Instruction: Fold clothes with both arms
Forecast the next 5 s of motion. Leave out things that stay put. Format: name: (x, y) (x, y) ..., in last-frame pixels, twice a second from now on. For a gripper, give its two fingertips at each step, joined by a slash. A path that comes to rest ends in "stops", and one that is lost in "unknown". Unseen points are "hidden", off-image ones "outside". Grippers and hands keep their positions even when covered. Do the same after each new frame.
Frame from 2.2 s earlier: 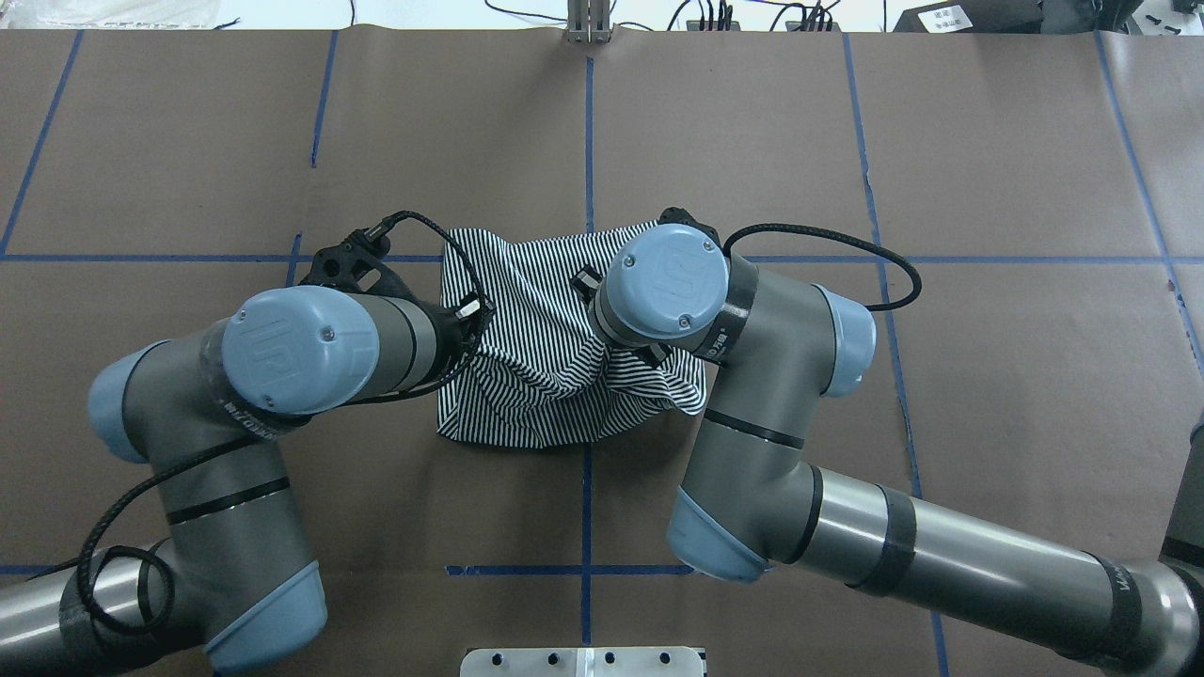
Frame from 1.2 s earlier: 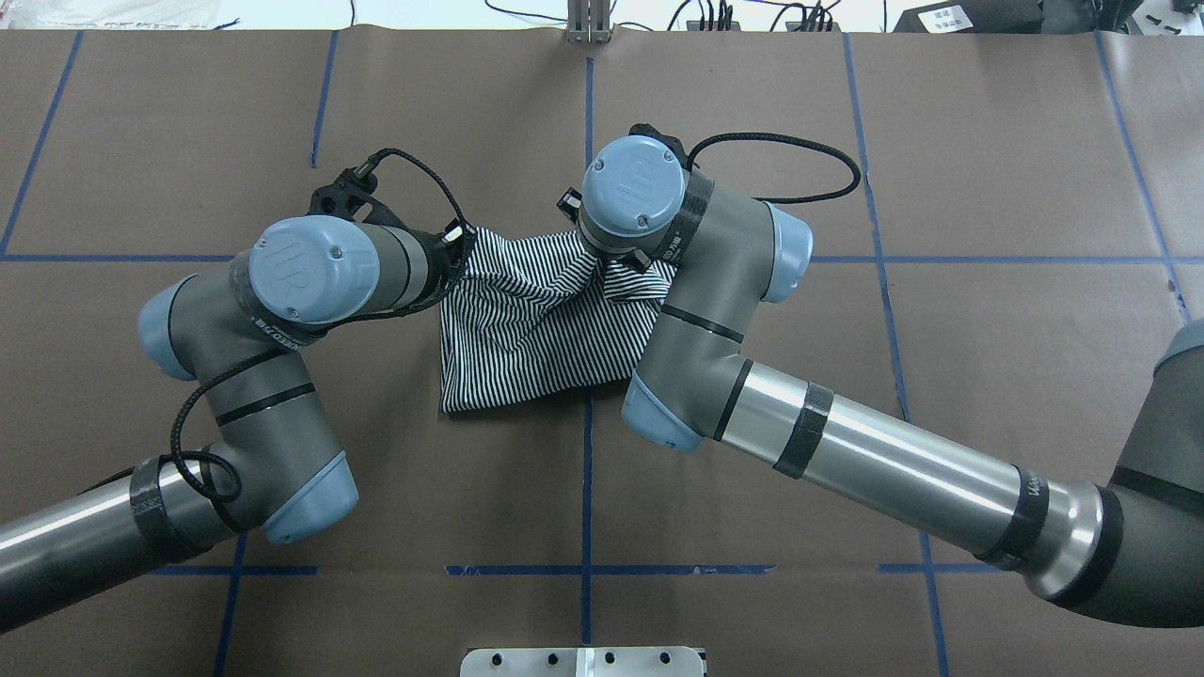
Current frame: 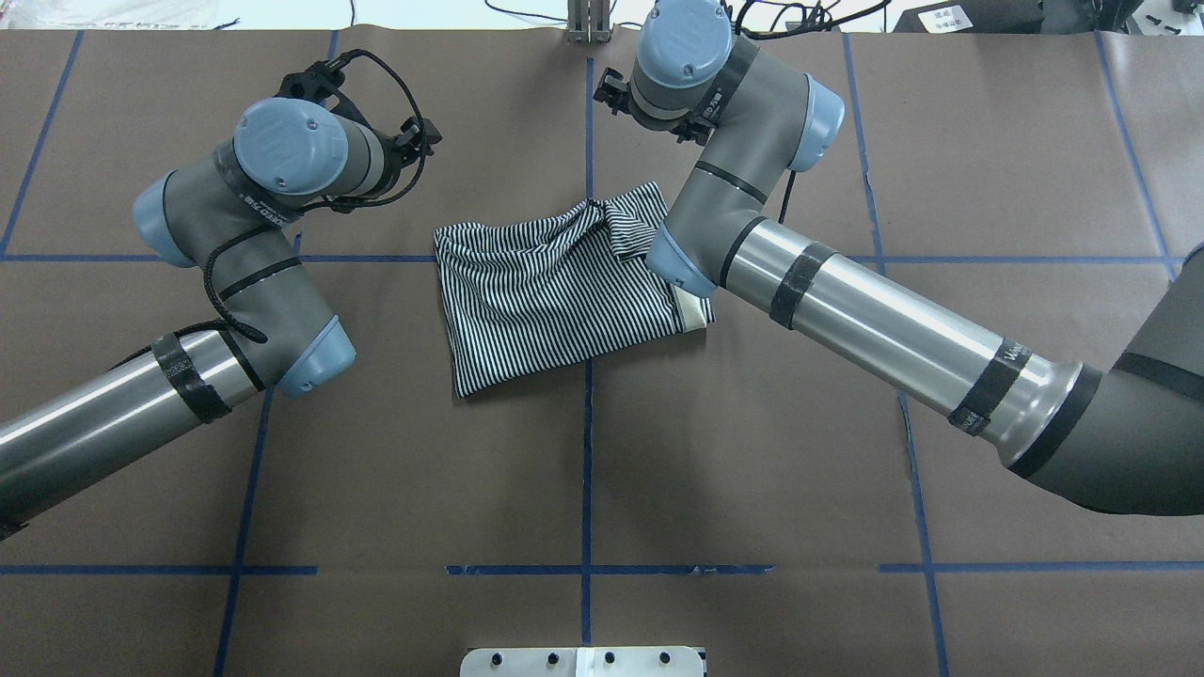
robot's left gripper: (375, 188)/(425, 148) (389, 202)/(440, 163) (370, 184)/(422, 144) (265, 121)/(323, 87) (223, 105)/(283, 73) (221, 105)/(281, 73) (221, 105)/(281, 73) (220, 105)/(280, 73) (224, 97)/(284, 64) (289, 133)/(348, 100) (402, 195)/(455, 168)
robot's right gripper: (618, 112)/(677, 137) (592, 157)/(656, 169) (576, 225)/(639, 226) (582, 233)/(645, 230) (593, 222)/(657, 213) (605, 232)/(668, 220) (609, 239)/(670, 224) (636, 225)/(695, 203) (696, 165)/(753, 134) (725, 106)/(788, 82) (772, 83)/(839, 72)

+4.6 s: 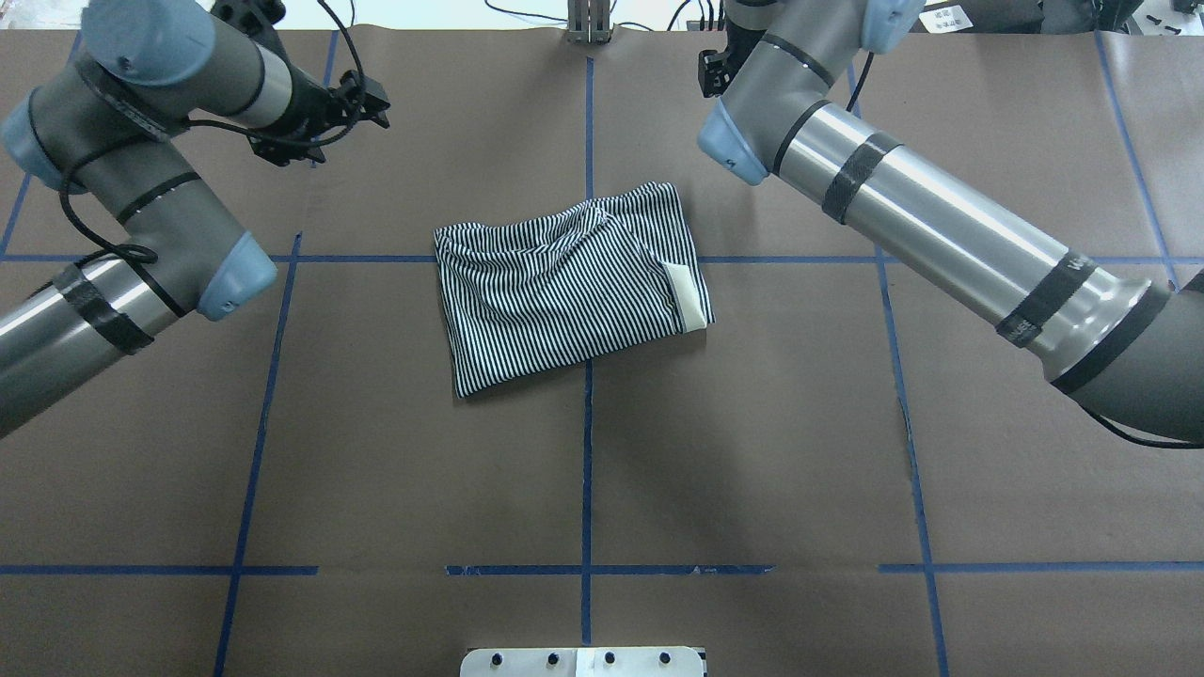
robot's left gripper: (308, 145)/(367, 113) (408, 200)/(460, 174) (441, 225)/(467, 213) (442, 231)/(468, 220) (441, 232)/(464, 222) (443, 232)/(461, 225) (450, 233)/(456, 230) (445, 227)/(446, 226) (420, 209)/(420, 209) (423, 222)/(457, 206) (432, 257)/(487, 229)
robot's right gripper: (730, 101)/(794, 79) (779, 82)/(846, 73) (790, 79)/(857, 71) stops

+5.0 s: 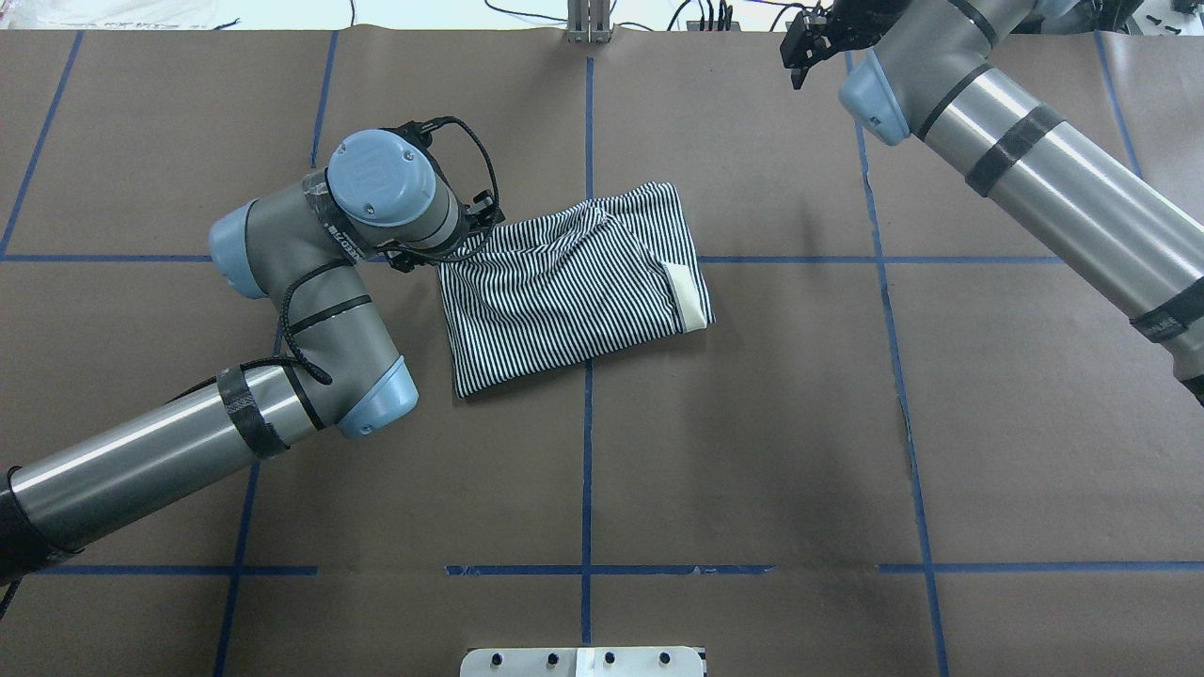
robot's left gripper: (432, 257)/(487, 228) (441, 259)/(477, 239) (448, 256)/(471, 243) (457, 250)/(458, 249) (430, 231)/(431, 230) (414, 219)/(416, 217) (347, 194)/(400, 172) (184, 142)/(257, 132) outside outside outside
robot's right gripper: (796, 85)/(863, 78) (796, 86)/(864, 79) (799, 88)/(866, 81) (801, 90)/(868, 83) (802, 92)/(869, 85) (806, 94)/(872, 87) (855, 94)/(922, 91) (1035, 100)/(1102, 101) outside outside outside

